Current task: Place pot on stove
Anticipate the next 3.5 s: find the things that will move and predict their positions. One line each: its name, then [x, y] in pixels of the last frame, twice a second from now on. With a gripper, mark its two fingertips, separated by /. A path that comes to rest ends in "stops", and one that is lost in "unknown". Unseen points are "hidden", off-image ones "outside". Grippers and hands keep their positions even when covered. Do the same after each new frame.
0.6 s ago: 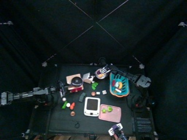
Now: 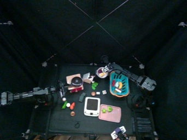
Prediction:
small silver pot with toy vegetables: [102, 73] [102, 77] [100, 85] [96, 96] [93, 102] [92, 104] stops
robot's left gripper: [72, 85]/[73, 91] [72, 85]/[73, 91] [72, 85]/[73, 91] [72, 85]/[73, 91] [72, 87]/[73, 93] [73, 91]/[73, 98] stops
robot's right gripper: [106, 70]/[107, 70] [107, 73]/[107, 73] [102, 84]/[103, 84] [97, 96]/[98, 95] [95, 99]/[95, 98] [95, 101]/[95, 100] [94, 101]/[96, 99] [95, 101]/[97, 97]

